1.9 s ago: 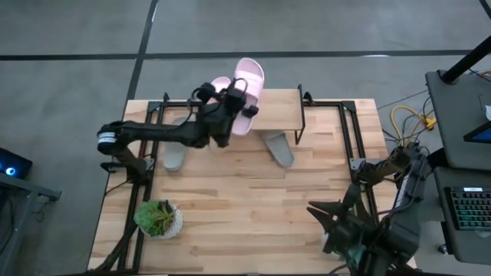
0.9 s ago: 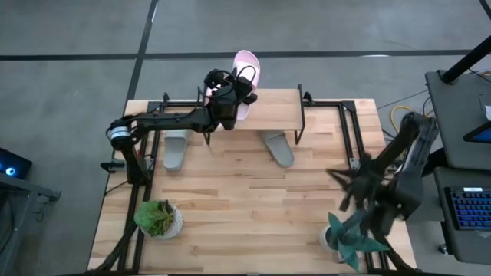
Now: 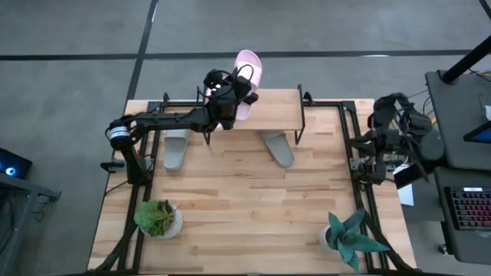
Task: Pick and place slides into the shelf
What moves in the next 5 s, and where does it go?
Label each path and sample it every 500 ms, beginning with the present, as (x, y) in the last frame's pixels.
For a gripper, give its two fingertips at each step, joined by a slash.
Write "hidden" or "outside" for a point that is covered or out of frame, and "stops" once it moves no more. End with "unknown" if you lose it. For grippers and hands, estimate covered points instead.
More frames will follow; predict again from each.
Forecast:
pink slide sandal: (246, 85) (246, 86) (246, 87) (247, 88) (247, 88) (246, 89) (247, 93) (245, 98) (244, 100) stops
robot's left gripper: (236, 69)/(236, 69) (237, 71)/(237, 71) (237, 71)/(237, 71) (237, 71)/(237, 71) (238, 72)/(238, 72) (238, 72)/(238, 72) (238, 76)/(238, 76) (234, 82)/(234, 82) (232, 86)/(232, 86) (231, 86)/(233, 87) (233, 84)/(242, 89)
robot's right gripper: (346, 142)/(346, 142) (347, 151)/(347, 151) (345, 188)/(345, 188) (327, 197)/(327, 197) (293, 167)/(293, 167) (309, 133)/(309, 133) (309, 138)/(309, 138) stops

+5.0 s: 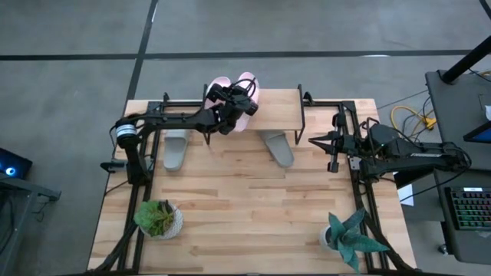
robot's left gripper: (233, 84)/(242, 89) (234, 85)/(244, 91) (238, 91)/(247, 99) (244, 93)/(245, 103) (249, 91)/(249, 101) (247, 90)/(247, 96) (244, 91)/(244, 91) (241, 89)/(241, 89) (242, 87)/(243, 93) (245, 85)/(247, 95) (248, 86)/(251, 97)

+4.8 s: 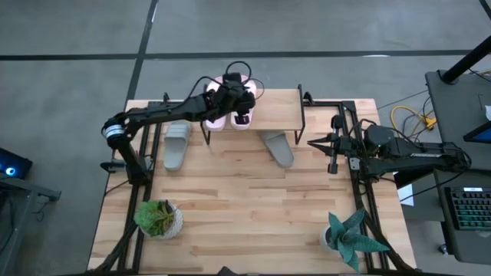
robot's left gripper: (248, 87)/(251, 98) (244, 99)/(247, 110) (235, 116)/(238, 127) (201, 115)/(204, 125) (184, 127)/(187, 136) (181, 130)/(183, 136) (178, 132)/(180, 140) (176, 130)/(178, 140) (176, 128)/(178, 139) (174, 133)/(175, 134) (167, 136)/(167, 136)

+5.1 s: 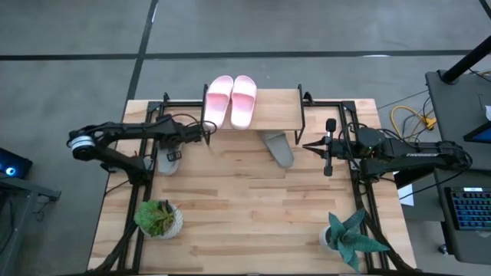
grey slide sandal: (170, 147) (179, 153) (185, 159) (192, 165) (209, 166) (228, 170) (239, 172) (246, 172) (253, 172) (254, 168) (253, 163)
robot's left gripper: (168, 136)/(168, 136) (176, 140)/(176, 140) (184, 146)/(184, 146) (193, 152)/(193, 152) (212, 153)/(212, 153) (232, 158)/(232, 158) (243, 161)/(243, 161) (248, 162)/(248, 162) (255, 161)/(255, 161) (256, 158)/(256, 159) (238, 126)/(240, 138)
robot's right gripper: (302, 146)/(302, 146) (302, 145)/(302, 145) (302, 146)/(302, 146) (302, 160)/(301, 151) (293, 172)/(290, 158) (281, 172)/(277, 159) (274, 175)/(269, 162) (272, 172)/(268, 159) (271, 170)/(268, 161) (271, 169)/(270, 168) (272, 164)/(272, 163)

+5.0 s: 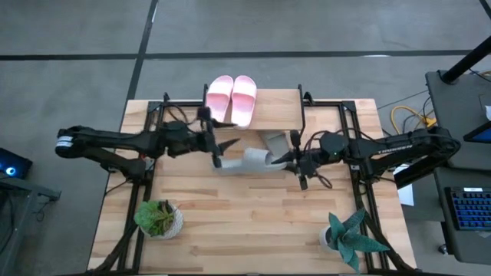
grey slide sandal: (253, 163) (262, 130) (285, 103) (286, 102) (286, 103) (288, 106) (286, 108) (283, 111) stops
robot's left gripper: (238, 126)/(240, 138) (212, 106)/(219, 117) (205, 104)/(214, 114) (195, 101)/(204, 110) (194, 103)/(204, 112) stops
robot's right gripper: (272, 164)/(272, 163) (277, 143)/(277, 142) (287, 121)/(287, 121) (281, 120)/(282, 119) (283, 119)/(283, 118) (285, 121)/(285, 120) (282, 124)/(284, 122) (280, 131)/(282, 126) (278, 134)/(282, 126) (280, 141)/(283, 131) (280, 142)/(284, 131)

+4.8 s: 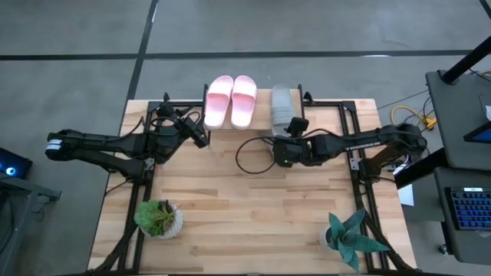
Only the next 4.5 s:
robot's right gripper: (280, 140)/(284, 129) (278, 144)/(282, 133) (283, 133)/(285, 123) (288, 126)/(289, 116) (290, 120)/(292, 109) (291, 118)/(292, 113) (292, 108)/(292, 108) (296, 108)/(297, 108) (293, 113)/(293, 112) (294, 114)/(294, 113)

